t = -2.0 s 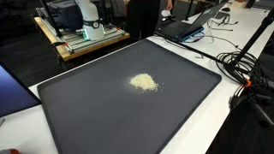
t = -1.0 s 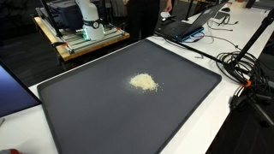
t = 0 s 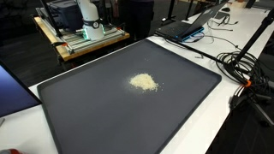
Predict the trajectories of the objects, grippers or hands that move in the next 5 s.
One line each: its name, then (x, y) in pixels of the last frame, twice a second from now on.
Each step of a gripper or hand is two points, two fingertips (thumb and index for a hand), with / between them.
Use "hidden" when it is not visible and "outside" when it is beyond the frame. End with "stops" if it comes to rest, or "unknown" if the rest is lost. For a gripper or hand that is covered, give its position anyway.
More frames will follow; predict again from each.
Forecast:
white plastic scraper with markers: hidden hidden hidden hidden hidden hidden (151, 15) (157, 22) (162, 33) (165, 46) (167, 54)
human hand: outside outside outside outside (140, 6)/(138, 9) (153, 7)/(152, 11) (165, 9)/(164, 12) outside outside outside outside
gripper: outside outside outside outside outside outside (144, 14)/(144, 14) (145, 16)/(145, 16) (157, 32)/(157, 32) (158, 47)/(159, 47) (162, 52)/(163, 52)

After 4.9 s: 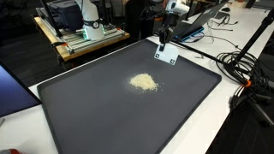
white plastic scraper with markers: (167, 53) (169, 57) (172, 60) (175, 58) (173, 61) (172, 63) (169, 64) (153, 66) (137, 68) (132, 64) (129, 57)
gripper: (162, 51)/(162, 51) (165, 53)/(165, 53) (167, 55)/(168, 55) (170, 53)/(170, 53) (166, 56)/(167, 56) (165, 57)/(166, 57) (162, 58)/(162, 58) (150, 63)/(151, 63) (135, 67)/(136, 67) (128, 59)/(129, 58) (123, 54)/(124, 53)

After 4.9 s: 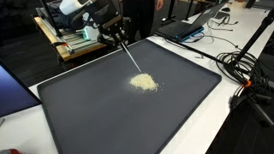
white plastic scraper with markers: (130, 56) (127, 59) (123, 66) (119, 73) (115, 75) (124, 61) (133, 49) (139, 43) (145, 36) (155, 34) (158, 44)
human hand: (157, 6)/(157, 10) (159, 5)/(159, 8) (159, 5)/(160, 8) (159, 5)/(159, 8) (159, 5)/(159, 8) (159, 5)/(159, 8) (160, 5)/(161, 8) (162, 5)/(162, 8) (163, 6)/(163, 9) (163, 6)/(164, 9) outside
gripper: (125, 52)/(126, 51) (123, 55)/(124, 54) (121, 58)/(122, 58) (117, 67)/(118, 67) (113, 70)/(114, 70) (121, 59)/(122, 59) (129, 48)/(129, 48) (133, 47)/(133, 46) (136, 37)/(137, 37) (149, 33)/(150, 33) (153, 44)/(153, 44)

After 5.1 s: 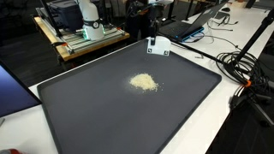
white plastic scraper with markers: (159, 46) (162, 49) (168, 53) (165, 58) (162, 62) (152, 63) (149, 64) (148, 67) (147, 70) (146, 73) (147, 73)
gripper: (153, 45)/(154, 45) (157, 48)/(157, 48) (163, 52)/(163, 52) (162, 58)/(162, 58) (156, 59)/(156, 59) (145, 60)/(146, 60) (143, 60)/(143, 60) (142, 63)/(143, 63) (141, 67)/(142, 67) (141, 70)/(142, 70) (142, 70)/(142, 69)

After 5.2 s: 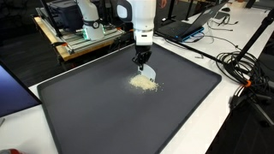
white plastic scraper with markers: (147, 73) (147, 73) (146, 73) (146, 72) (148, 71) (150, 70) (152, 68) (154, 62) (157, 53) (161, 48) (164, 46)
gripper: (142, 70)/(142, 70) (142, 70)/(143, 70) (140, 70)/(140, 70) (142, 69)/(142, 69) (143, 69)/(143, 68) (145, 67)/(145, 67) (147, 65)/(147, 65) (149, 64)/(149, 64) (151, 54)/(151, 54) (154, 47)/(155, 47) (160, 45)/(160, 45)

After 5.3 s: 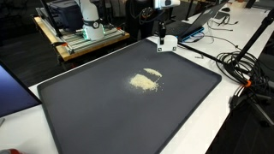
white plastic scraper with markers: (167, 44) (167, 45) (162, 51) (162, 51) (170, 49) (176, 53) (176, 62) (169, 61) (163, 62) (160, 67) (158, 70)
gripper: (162, 44)/(162, 44) (163, 45)/(163, 45) (157, 52)/(157, 51) (155, 52)/(155, 52) (165, 47)/(165, 47) (169, 52)/(169, 51) (169, 59)/(170, 58) (158, 59)/(158, 59) (161, 53)/(161, 52) (159, 62)/(160, 62) (149, 63)/(149, 63)

